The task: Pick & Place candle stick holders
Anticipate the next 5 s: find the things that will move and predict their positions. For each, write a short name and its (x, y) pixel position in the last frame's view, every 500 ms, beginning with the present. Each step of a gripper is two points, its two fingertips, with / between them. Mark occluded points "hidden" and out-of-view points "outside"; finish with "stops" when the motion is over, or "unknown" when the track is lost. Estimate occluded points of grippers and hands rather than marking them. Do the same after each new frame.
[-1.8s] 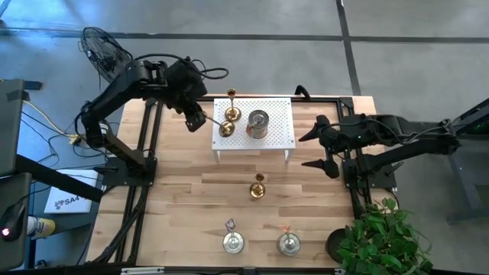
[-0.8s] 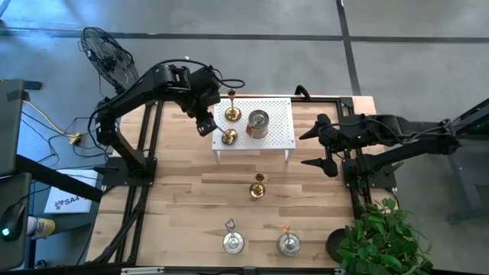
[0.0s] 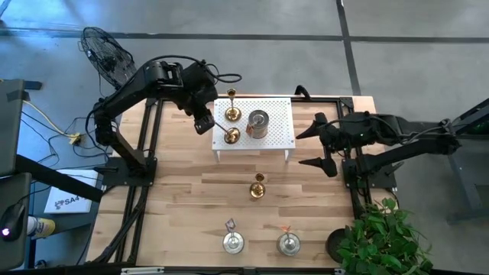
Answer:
gold candlestick holder: (224, 130) (222, 134) (220, 131) (222, 132) (224, 135) (227, 138) (225, 133) (236, 137) (242, 143) (245, 150) (245, 150)
robot's left gripper: (210, 115)/(213, 121) (209, 119)/(212, 125) (209, 115)/(211, 121) (209, 116)/(211, 122) (210, 118)/(212, 124) (214, 126)/(216, 132) (211, 117)/(214, 124) (213, 121)/(215, 128) (232, 132)/(233, 140) stops
robot's right gripper: (298, 163)/(294, 140) (293, 174)/(285, 151) (287, 175)/(280, 152) (287, 175)/(280, 152) (287, 175)/(280, 152) (286, 173)/(280, 150) (273, 171)/(267, 148) (251, 163)/(249, 138) (252, 162)/(251, 138) (243, 163)/(243, 141) (238, 161)/(237, 142)

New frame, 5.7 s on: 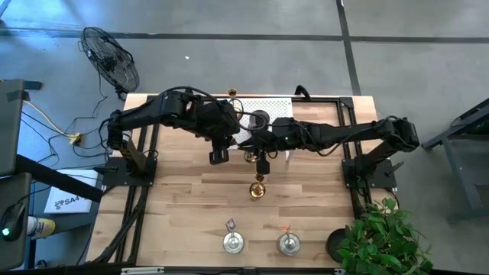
gold candlestick holder: (244, 150) (249, 151) (258, 153) (272, 117) (286, 82) (278, 73) (274, 82) (264, 91) (260, 98) (257, 104) (253, 103)
robot's left gripper: (233, 136)/(234, 144) (232, 132)/(235, 146) (225, 122)/(230, 143) (216, 115)/(222, 137) (216, 115)/(222, 137) (215, 124)/(220, 147) stops
robot's right gripper: (238, 148)/(238, 147) (240, 149)/(239, 149) (253, 151)/(253, 151) (293, 111)/(293, 110) (290, 75)/(291, 75) (274, 67)/(275, 67) (273, 79)/(273, 79) (261, 89)/(261, 89) (255, 98)/(255, 98) (254, 103)/(254, 103) (250, 100)/(250, 100)

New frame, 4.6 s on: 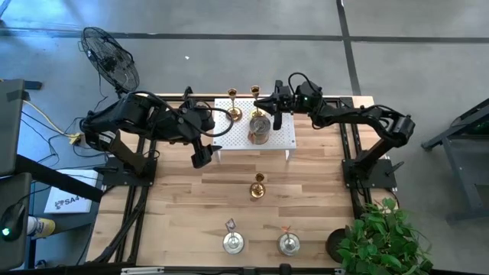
robot's right gripper: (254, 103)/(254, 103) (250, 99)/(250, 99) (248, 101)/(248, 100) (249, 100)/(249, 100) (250, 100)/(250, 99) (251, 101)/(251, 101) (250, 103)/(251, 102) (251, 106)/(251, 102) (251, 106)/(251, 98) (260, 105)/(262, 95) (287, 107)/(290, 95)

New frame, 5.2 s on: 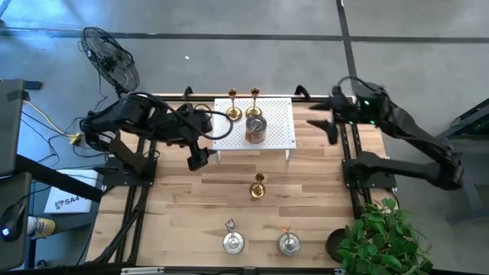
robot's left gripper: (210, 130)/(216, 152) (207, 146)/(211, 171) (202, 154)/(206, 181) (205, 154)/(212, 180) (207, 149)/(218, 174) (212, 153)/(223, 177) (216, 158)/(227, 182) (217, 162)/(227, 187) (217, 169)/(228, 192) (219, 188)/(230, 212) (218, 201)/(230, 222)
robot's right gripper: (305, 121)/(306, 109) (318, 160)/(314, 148) (302, 185)/(296, 174) (282, 187)/(278, 175) (266, 186)/(264, 174) (259, 189)/(257, 177) (256, 191)/(254, 179) (266, 192)/(263, 180) (287, 205)/(282, 194) (287, 206)/(282, 194) (290, 213)/(285, 201)

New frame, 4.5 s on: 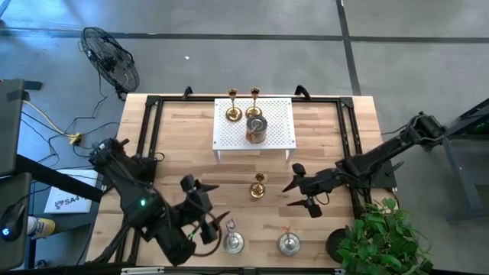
robot's left gripper: (220, 187)/(230, 211) (218, 200)/(230, 221) (223, 205)/(234, 225) (230, 208)/(238, 228) (231, 201)/(241, 221) (225, 196)/(237, 217) (226, 211)/(233, 233) (219, 235)/(221, 258) (218, 231)/(226, 251) (221, 224)/(231, 241) (220, 222)/(230, 241)

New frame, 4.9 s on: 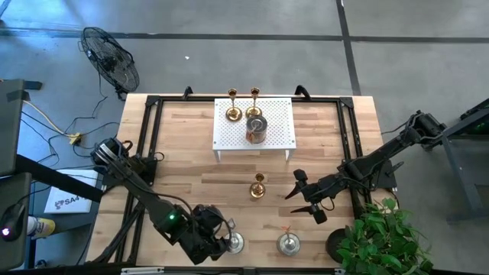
robot's left gripper: (220, 223)/(231, 241) (221, 221)/(230, 241) (224, 234)/(236, 249) (219, 228)/(233, 244) (231, 239)/(242, 257) (219, 232)/(232, 252) (222, 234)/(235, 253) (223, 234)/(236, 253) (227, 233)/(240, 251) stops

